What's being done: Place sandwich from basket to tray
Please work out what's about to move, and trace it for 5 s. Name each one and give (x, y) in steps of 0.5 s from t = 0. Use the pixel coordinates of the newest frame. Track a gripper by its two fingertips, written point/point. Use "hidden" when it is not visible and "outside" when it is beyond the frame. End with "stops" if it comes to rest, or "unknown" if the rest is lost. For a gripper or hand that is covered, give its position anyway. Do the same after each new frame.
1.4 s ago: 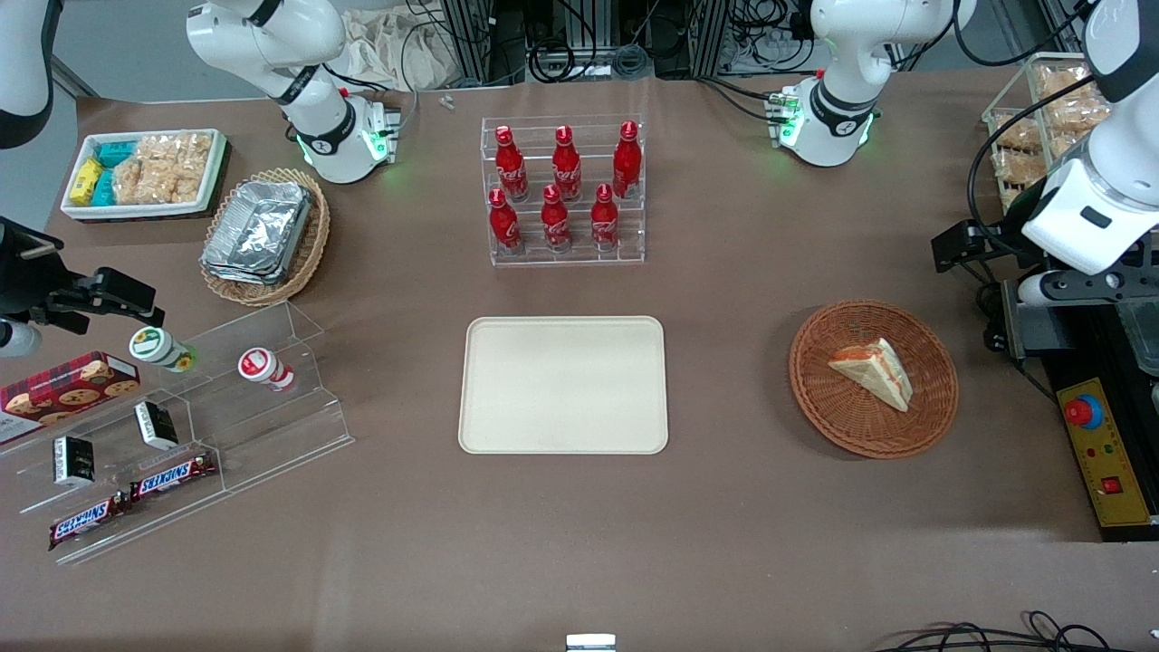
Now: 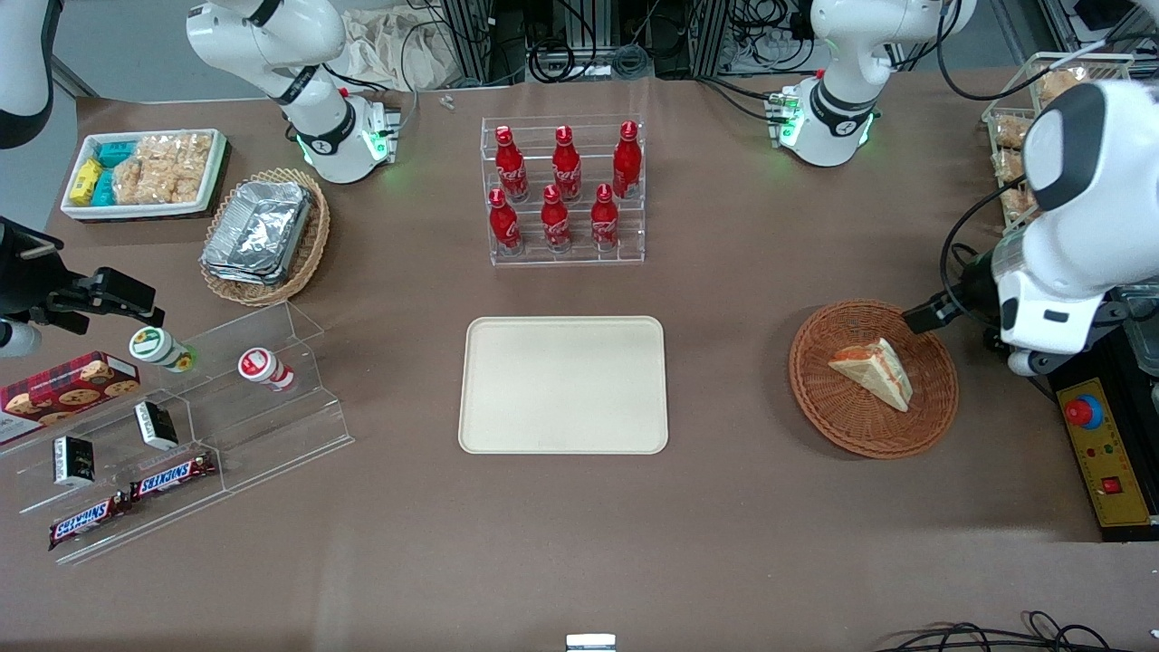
triangular sandwich: (875, 371) (875, 371) (875, 371) (875, 371) (875, 371) (882, 368) (864, 356) (782, 343) (698, 359) (648, 371) (639, 375)
gripper: (915, 330)/(965, 295) (885, 354)/(921, 314) (875, 368)/(903, 326) (866, 380)/(891, 339) (878, 383)/(893, 347) (884, 378)/(890, 363) (888, 359)/(895, 349) (784, 337)/(794, 331) (696, 344)/(707, 342) (646, 356)/(656, 355) (637, 369)/(647, 369)

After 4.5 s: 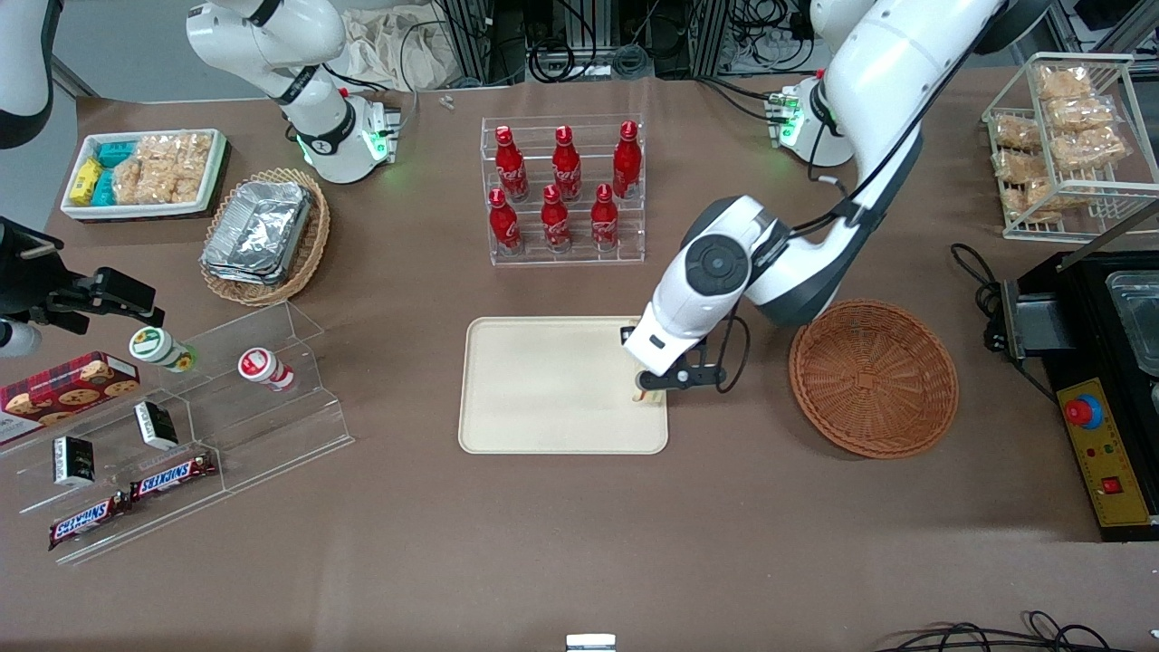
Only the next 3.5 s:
gripper: (646, 356)/(656, 355) (637, 369)/(647, 369) (630, 371)/(655, 369) (620, 372)/(667, 365) (647, 381)/(698, 368) (727, 373)/(784, 358) (820, 330)/(884, 318) (904, 273)/(973, 261)

